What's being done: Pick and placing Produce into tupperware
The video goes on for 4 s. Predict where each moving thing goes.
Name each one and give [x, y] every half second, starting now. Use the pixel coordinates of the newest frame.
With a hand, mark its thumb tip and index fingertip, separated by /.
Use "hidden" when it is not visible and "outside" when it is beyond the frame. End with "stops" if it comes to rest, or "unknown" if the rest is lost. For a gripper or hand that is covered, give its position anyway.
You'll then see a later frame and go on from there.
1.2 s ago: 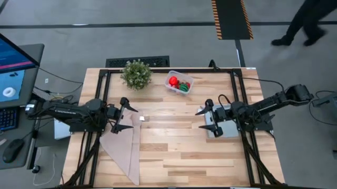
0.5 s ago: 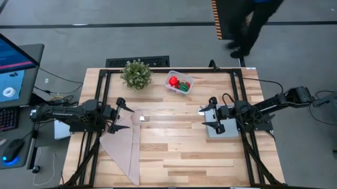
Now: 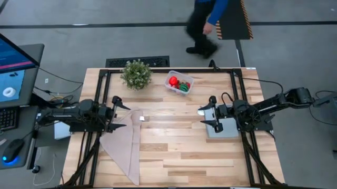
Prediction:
passerby's hand: [203, 33]/[206, 35] [130, 33]/[132, 35] [68, 34]/[70, 37] [44, 35]/[47, 36] [7, 9]/[8, 10] outside outside outside outside

